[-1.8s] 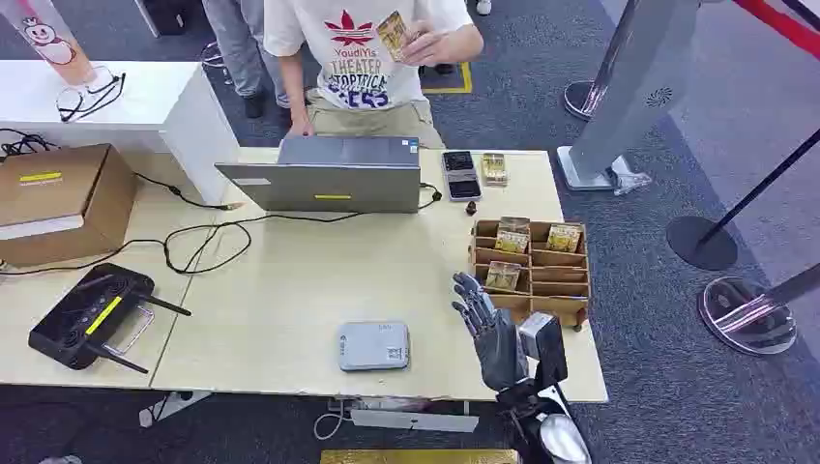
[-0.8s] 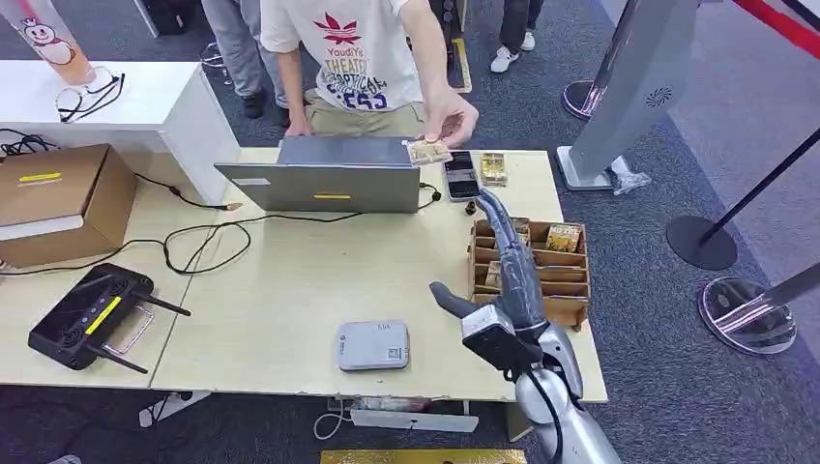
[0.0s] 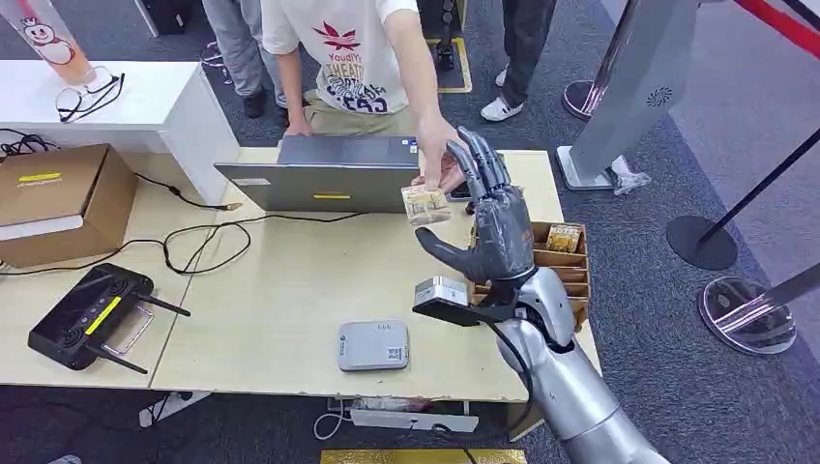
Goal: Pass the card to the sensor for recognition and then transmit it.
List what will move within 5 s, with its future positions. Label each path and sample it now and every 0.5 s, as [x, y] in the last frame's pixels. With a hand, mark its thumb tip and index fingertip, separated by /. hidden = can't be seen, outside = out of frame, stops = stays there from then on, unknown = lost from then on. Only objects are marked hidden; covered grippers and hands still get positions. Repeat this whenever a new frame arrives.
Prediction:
yellow printed card: [425, 205] [423, 208] [425, 197] [430, 192] [431, 194] [421, 203] [387, 252] [388, 277] [399, 292] [406, 307] [407, 317]
robot hand: [420, 231]/[450, 144] [417, 231]/[440, 137] [423, 211]/[425, 164] [427, 197]/[423, 182] [425, 196]/[429, 178] [415, 201]/[430, 175] [383, 248]/[397, 218] [385, 272]/[397, 244] [396, 289]/[407, 262] [403, 305]/[413, 278] [403, 313]/[413, 288]
human hand on the left: [310, 132]/[300, 142] [310, 132]/[300, 142] [310, 132]/[300, 142] [310, 132]/[300, 142] [311, 132]/[301, 142] [311, 132]/[302, 142] [314, 132]/[305, 142] [314, 132]/[304, 142] [313, 131]/[301, 141] [314, 130]/[302, 140] [339, 116]/[339, 125]
human hand on the right: [430, 187]/[446, 188] [430, 190]/[444, 192] [431, 183]/[446, 186] [429, 180]/[447, 185] [439, 170]/[458, 175] [445, 133]/[460, 139] [415, 131]/[426, 143] [408, 133]/[419, 146] [408, 133]/[420, 145] [415, 133]/[426, 144] [408, 134]/[421, 145]

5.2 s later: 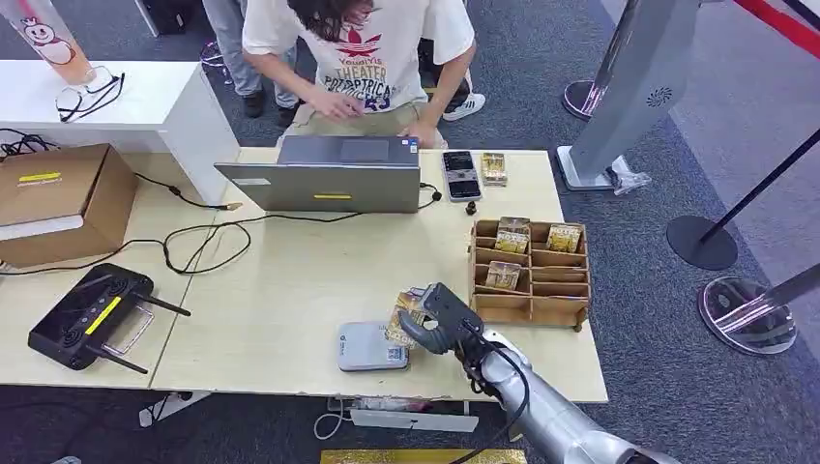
yellow printed card: [406, 319] [386, 321] [373, 321] [373, 320] [382, 319] [391, 316] [395, 318] [396, 324] [397, 329] [395, 324] [393, 310]
robot hand: [402, 315]/[413, 291] [382, 317]/[392, 292] [370, 317]/[380, 291] [370, 317]/[380, 291] [378, 314]/[387, 289] [387, 311]/[396, 288] [391, 313]/[401, 290] [391, 318]/[402, 294] [392, 322]/[403, 298] [391, 319]/[402, 294] [393, 308]/[398, 282]
human hand on the left: [355, 108]/[363, 115] [368, 57]/[383, 51] [353, 79]/[355, 80] [328, 116]/[321, 127] [322, 124]/[315, 135] stops

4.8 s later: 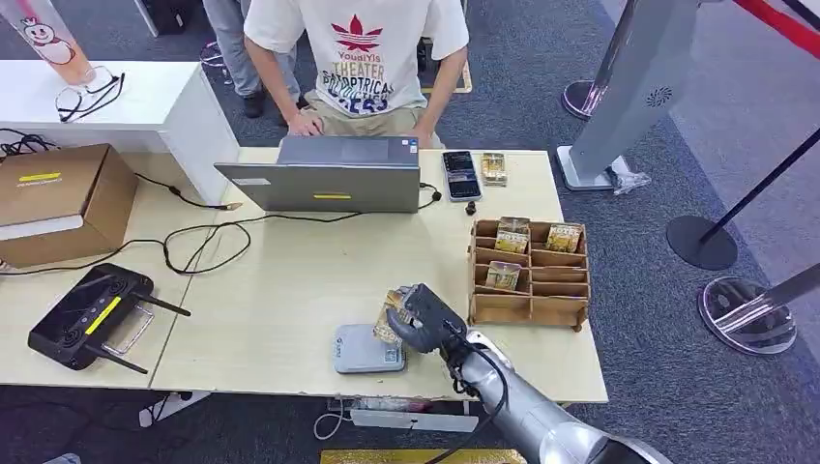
yellow printed card: [393, 318] [392, 299] [389, 309] [392, 318] [395, 326] [397, 329] [400, 327] [398, 310] [411, 268] [428, 238] [461, 112]
robot hand: [391, 313]/[400, 288] [396, 300]/[395, 273] [392, 309]/[392, 283] [394, 317]/[396, 291] [397, 325]/[399, 300] [398, 328]/[402, 302] [401, 326]/[404, 301] [399, 309]/[403, 284] [407, 263]/[420, 240] [424, 233]/[438, 209] [458, 108]/[483, 82]
human hand on the right: [407, 135]/[418, 146] [402, 132]/[414, 145] [401, 133]/[413, 145] [403, 133]/[414, 145] [405, 133]/[415, 146] [407, 133]/[417, 146] [407, 133]/[418, 146] [407, 133]/[418, 146] [407, 133]/[418, 146] [405, 133]/[415, 146] [403, 92]/[395, 88]

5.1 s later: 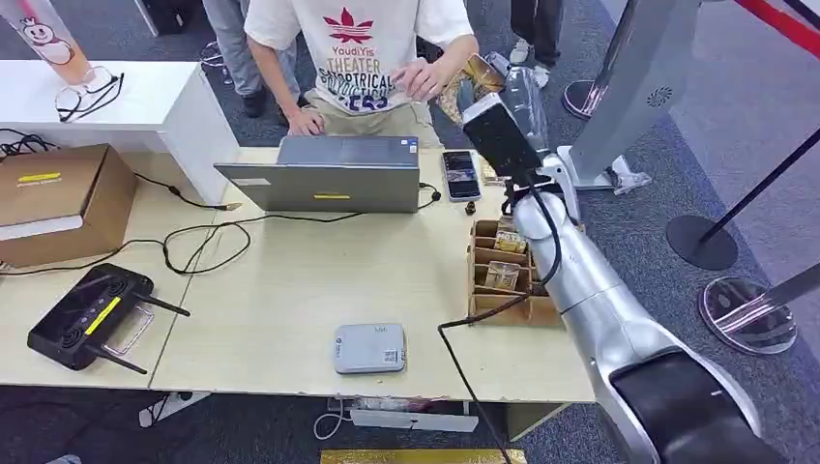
yellow printed card: [468, 87] [491, 79] [491, 103] [482, 118] hidden [497, 162] stops
robot hand: [465, 83]/[492, 56] [484, 85]/[504, 53] [484, 109]/[501, 81] [466, 115]/[496, 65] [469, 113]/[502, 37] [509, 150]/[567, 64] [546, 219]/[595, 141] [558, 245]/[594, 184] [566, 258]/[588, 214] [574, 270]/[582, 245] [574, 282]/[579, 257]
human hand on the left: [324, 123]/[318, 133] [323, 123]/[316, 133] [323, 123]/[316, 133] [324, 123]/[318, 133] [324, 123]/[318, 133] [325, 123]/[319, 133] [322, 75]/[326, 89] [321, 59]/[328, 75] [320, 55]/[329, 71] [319, 51]/[329, 66] [321, 72]/[326, 86]
human hand on the right: [402, 83]/[391, 77] [432, 105]/[443, 113] [455, 117]/[471, 113] [482, 123]/[495, 131] [489, 128]/[504, 132] [492, 143]/[504, 141] [423, 137]/[435, 146] [407, 135]/[418, 146] [408, 135]/[418, 146] [409, 135]/[419, 146] [397, 136]/[406, 147]

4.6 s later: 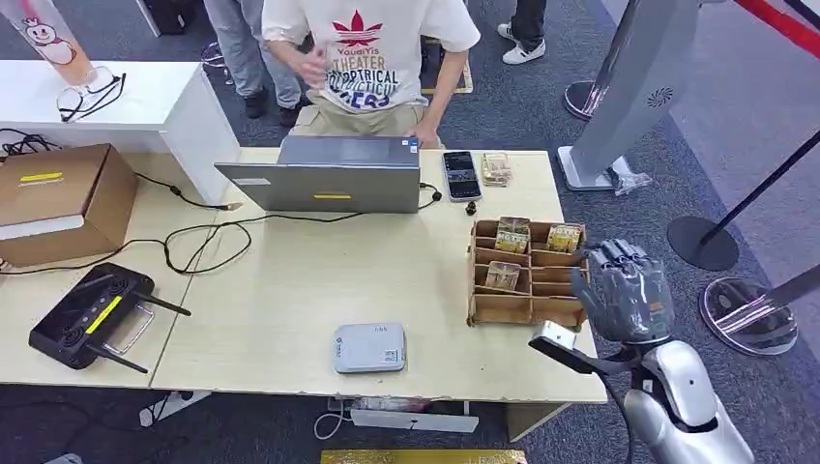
robot hand: [575, 273]/[580, 251] [574, 284]/[578, 259] [572, 296]/[576, 266] [571, 302]/[575, 270] [572, 304]/[575, 270] [574, 308]/[577, 280] [575, 312]/[580, 284] [577, 311]/[579, 292] [577, 303]/[578, 288] [576, 293]/[576, 280] [573, 283]/[573, 268]
human hand on the left: [319, 50]/[329, 65] [322, 78]/[325, 92] [324, 105]/[321, 118] [327, 122]/[321, 133] stops
human hand on the right: [409, 135]/[419, 146] [394, 136]/[403, 147] [380, 138]/[387, 147] [367, 134]/[377, 144] [402, 132]/[414, 144] [411, 132]/[423, 145] stops

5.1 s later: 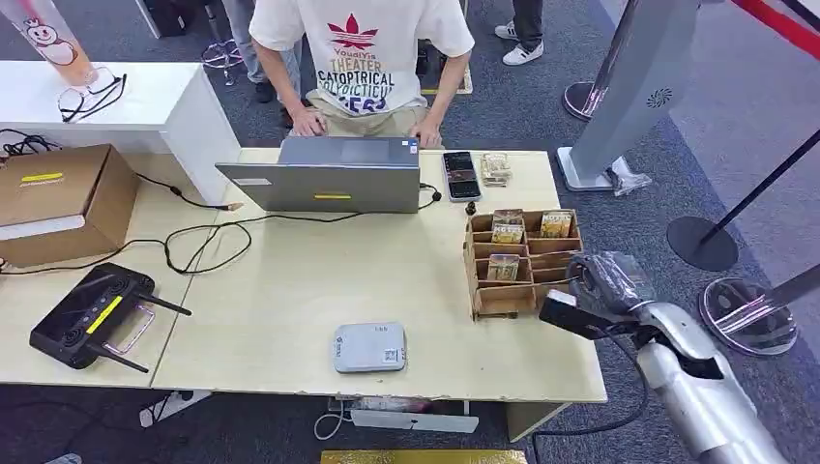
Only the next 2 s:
yellow printed card: [560, 281] [579, 240] [598, 200] [548, 178] [497, 156]
robot hand: [573, 281]/[573, 265] [594, 235]/[593, 219] [615, 190]/[612, 173] [564, 169]/[562, 152] [514, 149]/[511, 131]
human hand on the right: [411, 132]/[423, 145] [417, 131]/[426, 144] [423, 129]/[429, 142] [447, 138]/[457, 143] [471, 147]/[485, 143]

